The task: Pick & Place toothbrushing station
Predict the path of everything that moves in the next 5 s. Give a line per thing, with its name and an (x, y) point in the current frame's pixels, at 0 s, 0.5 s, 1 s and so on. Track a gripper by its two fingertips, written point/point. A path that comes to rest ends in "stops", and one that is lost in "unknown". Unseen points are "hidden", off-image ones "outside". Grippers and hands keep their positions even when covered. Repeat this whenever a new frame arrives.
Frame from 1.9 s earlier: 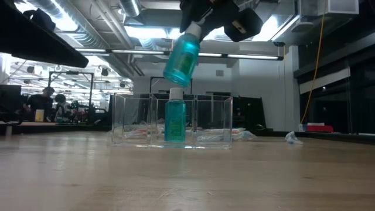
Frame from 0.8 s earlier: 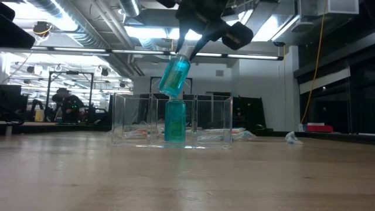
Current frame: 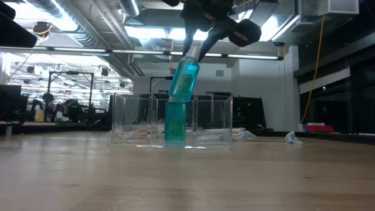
blue mouthwash bottle: (185, 76) (179, 94) (176, 104) (170, 111) (161, 111) (151, 112) (144, 112) (144, 112) (148, 112) (153, 112) (153, 112)
blue mouthwash bottle: (175, 116) (175, 116) (175, 116) (172, 116) (167, 115) (163, 115) (160, 114) (160, 114) (163, 114) (168, 114) (168, 114)
clear acrylic organizer: (172, 121) (173, 121) (172, 121) (169, 120) (162, 120) (155, 120) (150, 120) (150, 120) (154, 120) (161, 120) (161, 120)
robot's left gripper: (34, 43)/outside (30, 42)/outside (30, 42)/outside (27, 41)/outside (27, 42)/outside (27, 42)/outside (28, 43)/outside (69, 94)/(57, 95) (90, 107)/(88, 107) (100, 109)/(100, 111) (95, 111)/(92, 114)
robot's right gripper: (186, 55)/(196, 60) (177, 77)/(188, 82) (178, 78)/(189, 83) (164, 81)/(178, 88) (157, 76)/(171, 84) (151, 71)/(172, 84) (146, 48)/(166, 62) (205, 25)/(221, 31) outside/(246, 2) outside outside

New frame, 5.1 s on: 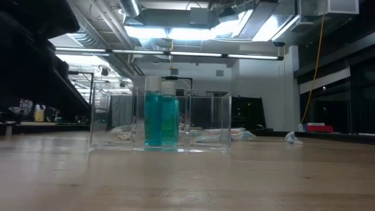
wrapped blue toothbrush: (293, 138) (293, 138) (293, 138) (293, 138) (293, 138) (293, 138) (293, 138) (293, 138) (293, 138) (294, 138) (301, 137)
robot's left gripper: (92, 112)/(89, 114) (61, 113)/(48, 113) outside outside outside (132, 44)/(134, 38) (145, 36)/(146, 32) (147, 35)/(147, 30) (147, 33)/(147, 27) (148, 28)/(147, 21) (148, 27)/(147, 20)
robot's right gripper: outside outside outside outside (283, 42)/(289, 42) (296, 51)/(306, 54) (298, 82)/(308, 81) (304, 113)/(314, 112) (286, 125)/(297, 125) (284, 132)/(295, 132) (287, 134)/(290, 134)

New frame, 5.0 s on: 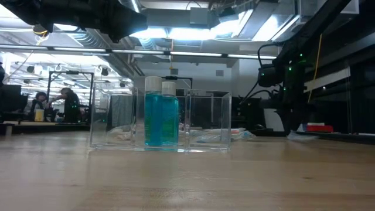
wrapped blue toothbrush: (301, 137) (295, 123) (274, 101) (244, 73) (213, 45) (204, 72) (202, 95) (199, 98) stops
robot's left gripper: (148, 27)/(147, 20) (148, 28)/(147, 21) (147, 33)/(147, 27) (130, 33)/(131, 28) (122, 34)/(123, 29) (123, 34)/(123, 29) (121, 39)/(122, 34) (120, 41)/(121, 36) (121, 41)/(121, 36) (121, 40)/(121, 34) (121, 38)/(121, 32)
robot's right gripper: (287, 134)/(290, 134) (275, 126)/(276, 126) (240, 38)/(240, 38) (240, 2)/(240, 2) (218, 9)/(218, 9) (205, 29)/(205, 29) (203, 50)/(204, 56) (211, 42)/(216, 56) (247, 72)/(252, 74) (267, 98)/(268, 98) (261, 131)/(262, 128)

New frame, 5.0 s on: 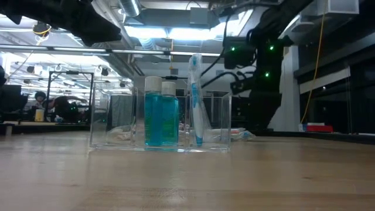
wrapped toothbrush: (231, 135) (231, 135) (229, 135) (223, 135) (222, 135) (222, 135) (224, 135) (255, 136) (262, 124) (249, 102) (236, 81)
robot's left gripper: (121, 38)/(121, 32) (121, 39)/(120, 32) (121, 39)/(120, 32) (121, 39)/(120, 32) (121, 39)/(120, 32) (122, 34)/(121, 27) (124, 29)/(122, 22) stops
robot's right gripper: (261, 131)/(262, 128) (256, 137)/(257, 135) (254, 142)/(255, 141) (244, 139)/(245, 138) (235, 117)/(239, 119) (236, 119)/(245, 124) (233, 131)/(243, 135) (232, 136)/(238, 139) (228, 127)/(228, 127) (222, 55)/(222, 55) (227, 41)/(227, 41)

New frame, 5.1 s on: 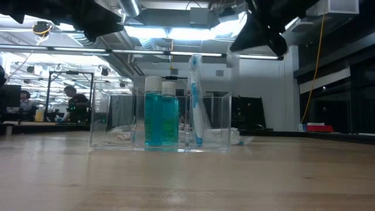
wrapped toothbrush: (233, 76) (270, 97) (291, 136) stops
wrapped blue toothbrush: (223, 138) (223, 138) (223, 138) (222, 138) (220, 138) (220, 138) (220, 138) (220, 138) (219, 138) (226, 138) (249, 134)
robot's right gripper: (232, 50)/(232, 50) (260, 77)/(268, 78) (245, 63)/(249, 73) (257, 116)/(255, 116) (249, 143)/(247, 141) (231, 131)/(230, 130) (206, 116)/(206, 116) (222, 127)/(221, 126) (237, 141)/(236, 139) (246, 143)/(246, 143) (289, 145)/(289, 144)

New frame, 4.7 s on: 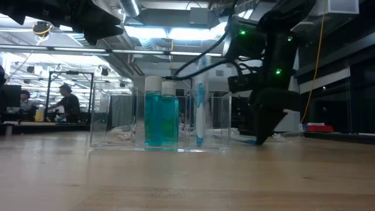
wrapped blue toothbrush: (233, 138) (259, 132) (270, 125) (277, 142) (276, 142) (275, 141) (275, 141) (275, 141) (273, 141) (277, 141) (281, 141)
robot's right gripper: (262, 146)/(262, 146) (286, 128)/(286, 128) (306, 115)/(306, 115) (299, 95)/(297, 92) (295, 99)/(293, 99) (272, 106)/(269, 112) (257, 110)/(255, 117) (244, 131)/(244, 136) (242, 149)/(242, 150) (249, 153)/(250, 152) (253, 154)/(253, 154)

